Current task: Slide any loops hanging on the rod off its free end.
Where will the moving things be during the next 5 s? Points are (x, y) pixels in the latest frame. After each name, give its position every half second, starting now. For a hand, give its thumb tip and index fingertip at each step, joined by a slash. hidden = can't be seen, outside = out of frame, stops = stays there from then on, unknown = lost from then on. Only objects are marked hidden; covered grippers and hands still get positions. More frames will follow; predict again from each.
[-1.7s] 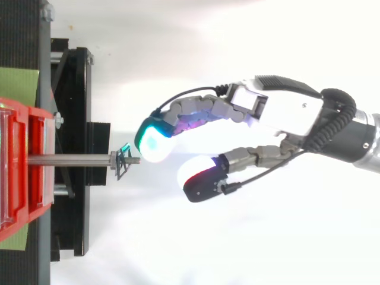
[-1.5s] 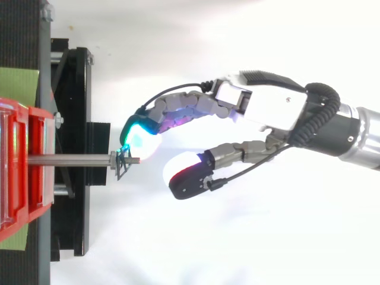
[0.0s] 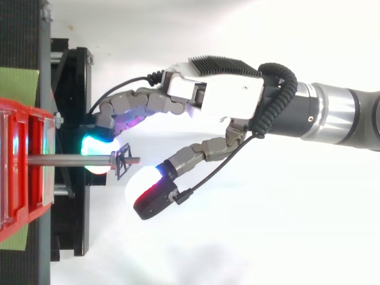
black rectangular loop: (123, 162) (125, 161) (129, 160) (130, 159) (130, 159) (130, 158) (130, 157) (128, 149) (130, 145) (138, 142) (154, 141)
black rectangular loop: (123, 162) (125, 161) (129, 160) (130, 159) (130, 159) (130, 158) (130, 157) (128, 149) (130, 145) (138, 142) (154, 141)
black rectangular loop: (123, 160) (124, 160) (125, 160) (127, 159) (127, 159) (128, 158) (128, 157) (127, 150) (128, 146) (137, 145) (152, 146)
robot hand: (131, 202)/(93, 171) (131, 198)/(107, 172) (133, 190)/(117, 169) (141, 194)/(122, 168) (144, 197)/(122, 167) (140, 190)/(123, 165) (134, 182)/(125, 166) (130, 173)/(122, 158) (132, 170)/(124, 154) (142, 169)/(135, 154) (159, 169)/(152, 155)

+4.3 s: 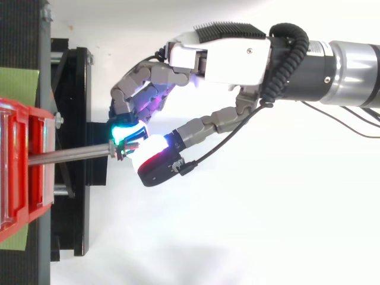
black rectangular loop: (132, 142) (147, 142) (160, 139) (176, 123) (190, 145) (195, 154) (187, 146) (186, 144) (187, 145) (188, 142) (190, 147)
black rectangular loop: (132, 142) (147, 142) (161, 139) (178, 123) (190, 145) (195, 154) (188, 146) (187, 145) (189, 146) (189, 143) (191, 147)
black rectangular loop: (131, 144) (146, 146) (163, 142) (180, 124) (201, 138) (208, 147) (201, 141) (201, 141) (202, 143) (197, 141) (188, 136)
robot hand: (135, 169)/(128, 154) (152, 169)/(145, 155) (168, 168)/(162, 152) (183, 154)/(180, 141) (197, 165)/(190, 146) (200, 171)/(193, 152) (198, 169)/(194, 153) (198, 169)/(195, 153) (200, 170)/(196, 154) (199, 168)/(197, 154) (194, 162)/(197, 154)

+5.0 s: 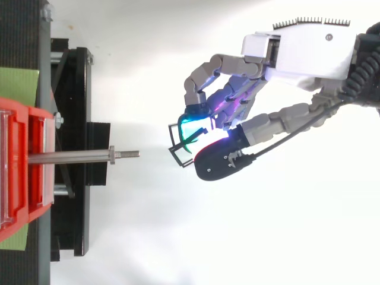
black rectangular loop: (190, 147) (198, 155) (198, 155) (196, 153) (189, 153) (167, 162) (170, 164) stops
black rectangular loop: (191, 147) (200, 155) (200, 153) (199, 149) (199, 147) (204, 151) (209, 147) (210, 148) stops
black rectangular loop: (188, 136) (204, 152) (204, 151) (200, 145) (198, 143) (206, 149) (209, 147) (210, 148) (211, 149) (213, 153) (214, 157)
robot hand: (194, 162)/(197, 154) (202, 171)/(197, 155) (201, 169)/(197, 155) (198, 164)/(197, 155) (196, 162)/(197, 155) (201, 167)/(198, 156) (201, 163)/(199, 155) (202, 164)/(199, 154) (202, 164)/(199, 154) (200, 160)/(199, 154) (198, 157)/(201, 155)

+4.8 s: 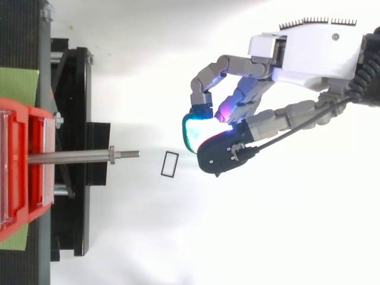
robot hand: (197, 154)/(199, 154) (201, 160)/(202, 156) (205, 165)/(205, 158) (210, 173)/(207, 159) (207, 165)/(207, 160) (210, 170)/(208, 160) (213, 175)/(208, 160) (210, 172)/(208, 160) (206, 164)/(208, 160) (203, 160)/(208, 160) (205, 165)/(208, 160)

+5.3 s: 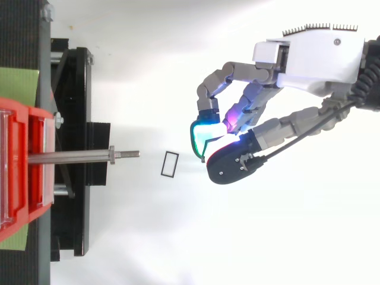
black rectangular loop: (215, 150) (215, 151) (214, 152) (205, 154) (196, 155) (192, 156) (192, 156) hidden hidden hidden hidden
black rectangular loop: (216, 151) (216, 152) (216, 152) (215, 153) (214, 154) (213, 154) (213, 154) (205, 155) (196, 157) (186, 158) (185, 158)
robot hand: (206, 166)/(208, 160) (209, 171)/(208, 160) (207, 167)/(208, 160) (203, 161)/(208, 160) (200, 154)/(207, 160) (200, 153)/(207, 160) (201, 155)/(208, 160) (195, 158)/(199, 161) (187, 161)/(188, 162) (179, 163)/(177, 163) (178, 164)/(176, 163)

